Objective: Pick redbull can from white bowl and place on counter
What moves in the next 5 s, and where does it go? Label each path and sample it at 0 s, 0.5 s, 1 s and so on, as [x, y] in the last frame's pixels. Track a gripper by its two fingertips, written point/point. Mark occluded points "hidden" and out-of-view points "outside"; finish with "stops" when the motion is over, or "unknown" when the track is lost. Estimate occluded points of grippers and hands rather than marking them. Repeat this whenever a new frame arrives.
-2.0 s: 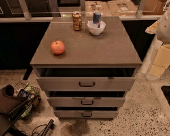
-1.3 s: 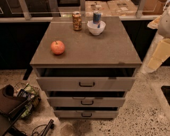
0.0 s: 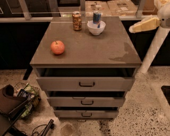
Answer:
robot gripper with yellow fingers: [130, 30]/[155, 0] [125, 24]/[149, 0] [120, 18]/[142, 0] [110, 17]/[132, 2] [103, 19]/[124, 4] [97, 20]/[117, 6] [93, 21]/[112, 9] [92, 22]/[110, 10] [90, 22]/[108, 11] [88, 22]/[106, 12] [88, 21]/[102, 13]

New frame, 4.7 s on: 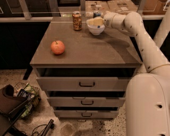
blue and silver Red Bull can: [97, 21] [96, 21] [95, 21] [94, 21] [94, 21] [95, 19] [98, 14] [103, 9] [108, 13] [111, 20] [113, 28]
robot gripper with yellow fingers: [87, 22]/[105, 12] [88, 20]/[101, 13] [90, 19]/[96, 15] [89, 19]/[96, 15] [89, 18]/[95, 15] [89, 17]/[96, 13] [92, 11]/[99, 7] [97, 5]/[104, 2] [102, 9]/[109, 5] [104, 16]/[111, 12] [107, 24]/[114, 19]

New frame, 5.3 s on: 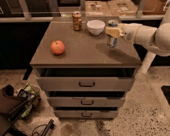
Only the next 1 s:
blue and silver Red Bull can: [112, 34] [111, 38] [112, 40]
robot gripper with yellow fingers: [106, 30]/[113, 25] [105, 34]/[112, 30] [105, 37]/[113, 32]

